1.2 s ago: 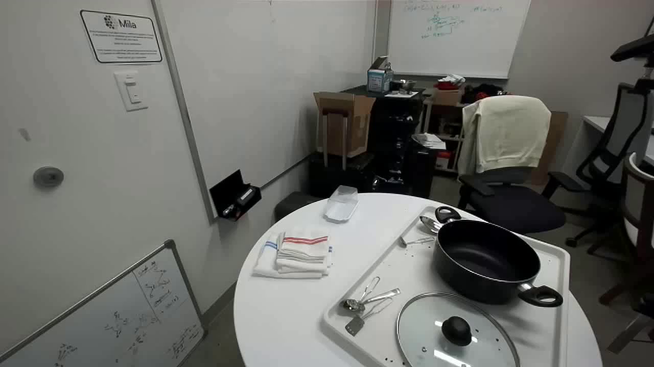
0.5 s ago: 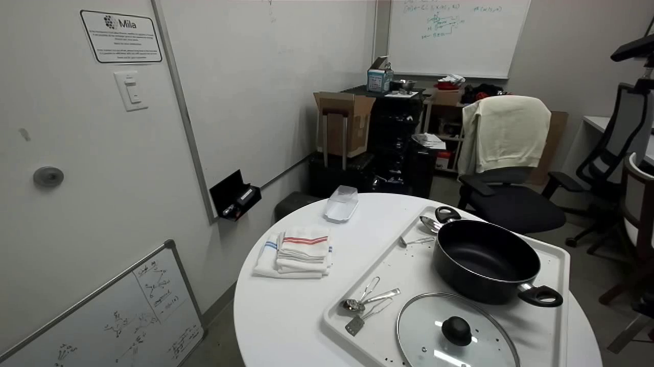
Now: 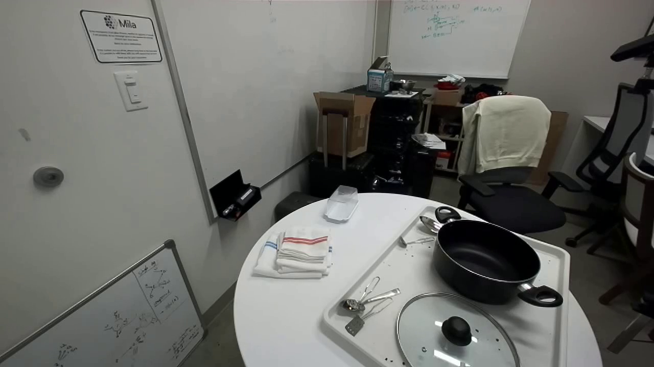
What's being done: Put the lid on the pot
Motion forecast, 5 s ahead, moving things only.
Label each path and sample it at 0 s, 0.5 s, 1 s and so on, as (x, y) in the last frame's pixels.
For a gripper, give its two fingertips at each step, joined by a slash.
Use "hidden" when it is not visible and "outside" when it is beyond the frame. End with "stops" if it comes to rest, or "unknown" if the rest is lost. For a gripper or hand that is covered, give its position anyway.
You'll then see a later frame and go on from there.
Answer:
glass lid with black knob: (457, 337) (457, 337) (457, 337) (457, 337) (457, 337) (457, 337) (457, 337) (454, 337) (455, 337) (461, 336) (475, 326)
gripper: outside outside (586, 182)/(576, 205) (529, 242)/(515, 268) (497, 285)/(483, 315) (474, 303)/(458, 332) (464, 314)/(446, 342) (456, 321)/(443, 339) (452, 320)/(442, 334) (461, 317)/(451, 331) (473, 302)/(465, 317)

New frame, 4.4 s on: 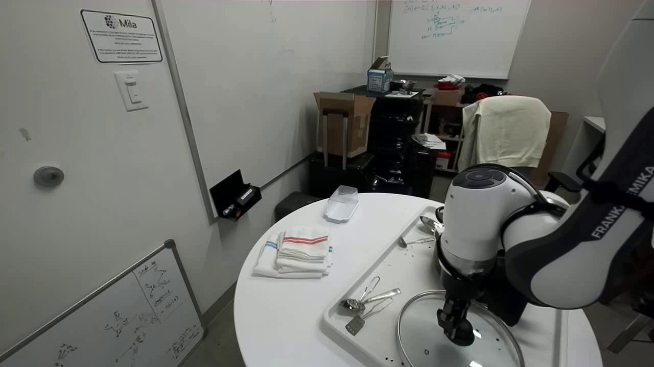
glass lid with black knob: (459, 337) (472, 328) (484, 317) (490, 294) (497, 262) (496, 253) (496, 245) (489, 246) stops
gripper: (458, 318)/(448, 333) (472, 305)/(463, 319) (479, 292)/(470, 307) (485, 265)/(475, 276) (497, 240)/(485, 247) (507, 228)/(492, 233) (501, 226)/(486, 229) (495, 227)/(479, 230) (492, 227)/(476, 229) (493, 229)/(477, 230) (496, 231)/(480, 233)

